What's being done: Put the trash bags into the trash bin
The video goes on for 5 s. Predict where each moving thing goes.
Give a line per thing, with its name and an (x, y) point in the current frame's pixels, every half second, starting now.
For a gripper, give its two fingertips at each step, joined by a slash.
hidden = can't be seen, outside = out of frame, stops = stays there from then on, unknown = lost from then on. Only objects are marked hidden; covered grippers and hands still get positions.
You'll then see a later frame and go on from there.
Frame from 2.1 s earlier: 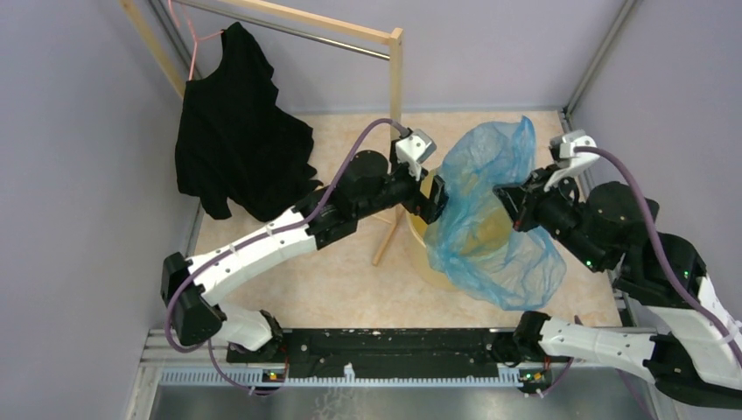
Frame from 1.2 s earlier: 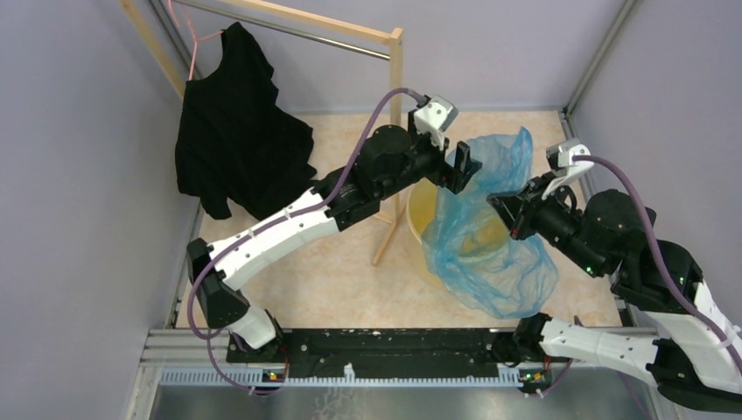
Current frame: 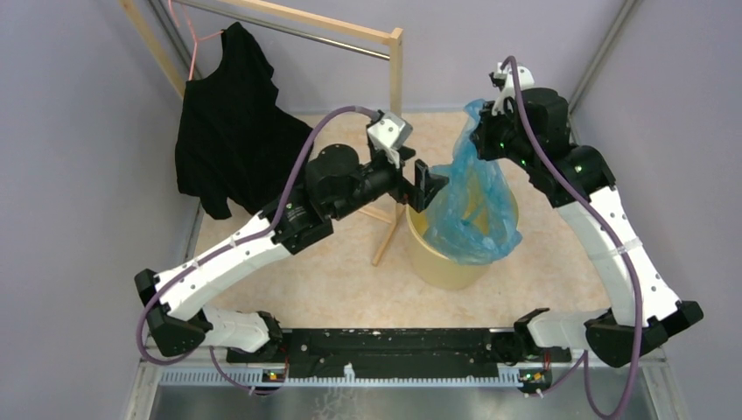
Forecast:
black shirt on pink hanger: (242, 130) (242, 130) (242, 130) (242, 130) (242, 130) (242, 130) (242, 130) (242, 130) (238, 128) (226, 129) (232, 129)
robot's left gripper: (417, 154)/(447, 178) (419, 177)/(442, 209) (437, 220)/(450, 256) (448, 209)/(475, 233) (407, 184)/(437, 209) (428, 175)/(454, 192) (442, 174)/(458, 184) (450, 177)/(450, 177) (440, 173)/(440, 173) (434, 176)/(434, 176) (459, 198)/(459, 198)
robot's right gripper: (473, 135)/(473, 135) (468, 133)/(468, 133) (463, 136)/(463, 136) (462, 144)/(462, 144) (457, 154)/(457, 154) (456, 156)/(456, 156) (454, 157)/(454, 157) (456, 157)/(466, 155) (493, 187)/(532, 182) (503, 201)/(543, 200) (514, 187)/(516, 187)

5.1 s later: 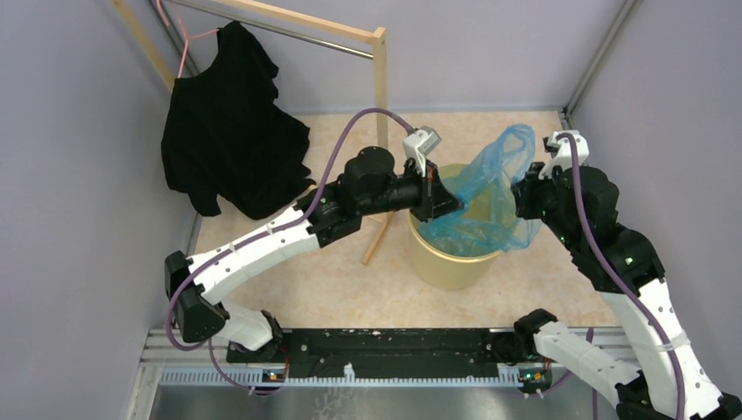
blue trash bag: (482, 197) (473, 195) (452, 211) (464, 195) (452, 195) stops
robot's left gripper: (462, 202)/(462, 202) (421, 203)/(421, 203) (411, 217)/(411, 217) (404, 198)/(404, 198) (393, 207)/(401, 209) (393, 224)/(416, 228) (400, 218)/(422, 221) (409, 208)/(413, 208) (404, 202)/(407, 202) (390, 211)/(414, 212) (406, 211)/(406, 211)
robot's right gripper: (514, 184)/(514, 184) (495, 188)/(495, 188) (445, 222)/(445, 222) (488, 178)/(488, 178) (489, 218)/(525, 214) (484, 224)/(509, 221) (487, 212)/(514, 207) (481, 215)/(505, 209) (497, 205)/(497, 205) (487, 215)/(487, 215) (495, 219)/(495, 219)

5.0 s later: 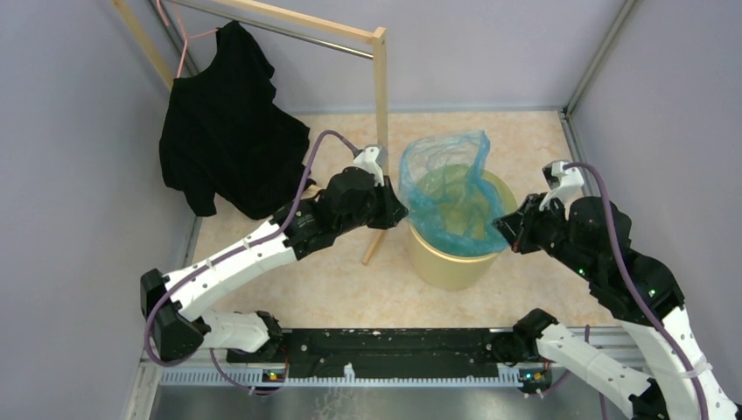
blue trash bag: (452, 195) (454, 200) (461, 211) (459, 209) (462, 209) (463, 210) (464, 210) (461, 210) (455, 216) (470, 224) (475, 225)
robot's left gripper: (406, 211)/(406, 211) (396, 231)/(396, 231) (398, 246)/(398, 246) (396, 236)/(396, 236) (395, 233)/(395, 233) (396, 234)/(396, 234) (396, 234)/(396, 234) (398, 236)/(398, 236) (399, 236)/(399, 236) (414, 252)/(414, 252) (411, 249)/(419, 252)
robot's right gripper: (495, 219)/(495, 219) (515, 239)/(515, 239) (520, 250)/(523, 251) (519, 222)/(540, 230) (503, 172)/(534, 169) (493, 161)/(511, 160) (508, 168)/(517, 167) (503, 161)/(503, 161) (493, 170)/(494, 170) (498, 172)/(520, 177) (518, 165)/(551, 169)

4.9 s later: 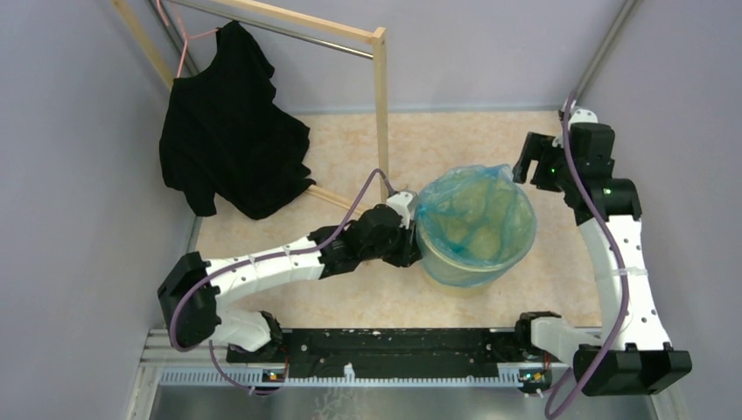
blue trash bag: (475, 225) (473, 226) (472, 225) (471, 223) (471, 224) (470, 226) (468, 227) (472, 235) (475, 244) (477, 240) (478, 238)
yellow trash bin: (473, 233) (472, 233) (472, 233) (472, 233) (472, 234) (471, 236) (470, 237) (474, 243) (479, 249) stops
robot's left gripper: (417, 253)/(422, 255) (384, 230)/(404, 236) (377, 224)/(405, 233) (378, 222)/(407, 231) (386, 225)/(408, 229) (396, 231)/(418, 236) (388, 231)/(410, 232) (397, 249)/(418, 251) (377, 240)/(401, 242) (391, 244)/(414, 248) (405, 251)/(419, 253)
robot's right gripper: (516, 169)/(549, 174) (456, 182)/(480, 182) (444, 166)/(461, 173) (425, 152)/(444, 158) (420, 166)/(441, 163) (413, 170)/(433, 166) (408, 174)/(427, 169) (405, 174)/(427, 168) (418, 186)/(445, 179) (447, 185)/(480, 176) (458, 227)/(474, 224)

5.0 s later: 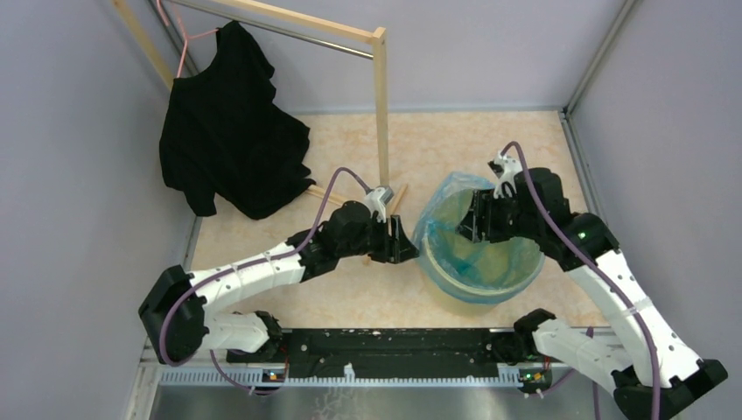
blue trash bag: (478, 238) (469, 219) (466, 212) (467, 212) (468, 211) (468, 211) (468, 211) (468, 211) (469, 209) (469, 210) (473, 185)
yellow trash bin: (479, 249) (471, 232) (469, 226) (470, 226) (471, 226) (471, 226) (471, 226) (471, 226) (471, 225) (471, 226) (475, 202)
robot's left gripper: (406, 251)/(419, 253) (398, 249)/(415, 252) (385, 243)/(409, 251) (381, 236)/(406, 246) (374, 234)/(402, 244) (374, 236)/(402, 245) (372, 237)/(400, 244) (379, 242)/(406, 248) (371, 234)/(399, 240) (368, 233)/(397, 239) (347, 226)/(377, 232)
robot's right gripper: (457, 229)/(474, 226) (432, 211)/(456, 208) (445, 217)/(477, 211) (442, 239)/(474, 236) (437, 247)/(468, 245) (436, 236)/(468, 233) (433, 246)/(463, 243) (437, 229)/(469, 226) (432, 237)/(463, 234) (441, 232)/(474, 230) (448, 206)/(480, 211)

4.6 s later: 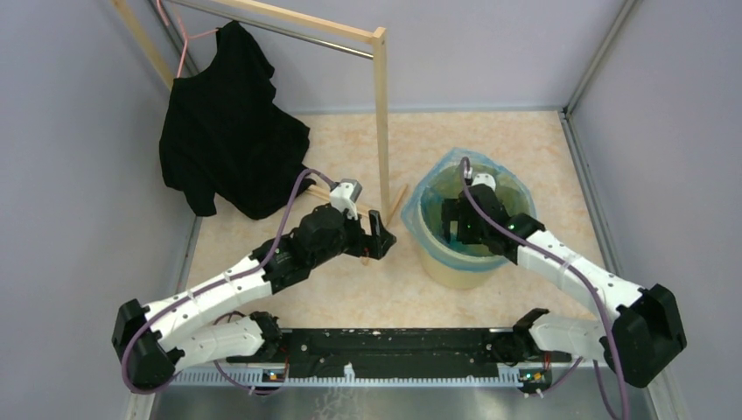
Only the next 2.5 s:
blue trash bag: (468, 211) (474, 177) (467, 110) (462, 106) stops
yellow trash bin: (471, 226) (477, 193) (466, 130) stops
robot's left gripper: (365, 232)/(394, 238) (342, 225)/(373, 231) (335, 223)/(367, 230) (331, 222)/(363, 229) (317, 209)/(351, 213) (279, 171)/(316, 171)
robot's right gripper: (443, 231)/(476, 230) (451, 196)/(482, 202) (447, 118)/(475, 123) (448, 108)/(478, 112) (444, 144)/(480, 141) (500, 215)/(534, 203)

